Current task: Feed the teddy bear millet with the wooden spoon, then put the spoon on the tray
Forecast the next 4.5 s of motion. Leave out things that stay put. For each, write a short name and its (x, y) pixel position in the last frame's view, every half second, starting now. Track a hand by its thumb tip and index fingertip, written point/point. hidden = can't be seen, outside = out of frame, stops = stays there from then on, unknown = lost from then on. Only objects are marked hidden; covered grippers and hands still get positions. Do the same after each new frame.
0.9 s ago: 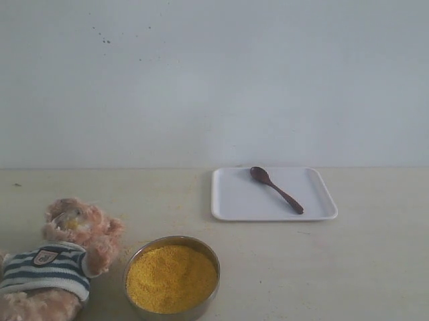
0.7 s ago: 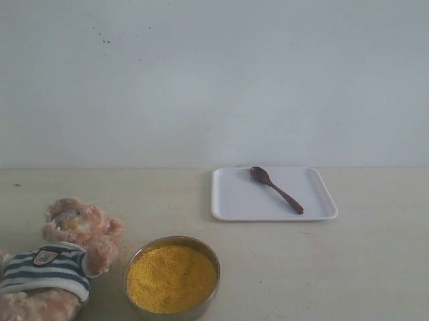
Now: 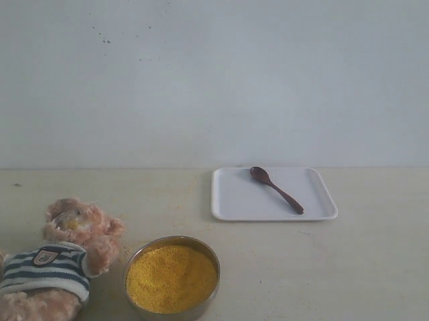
teddy bear in striped sweater: (56, 266) (56, 266) (56, 266) (56, 266) (56, 266) (56, 266) (56, 266) (54, 243) (73, 215) (107, 223)
human hand: outside outside outside outside outside outside (13, 280)/(2, 264) (31, 251)/(9, 230) (48, 216)/(49, 181) (82, 221)/(109, 178)

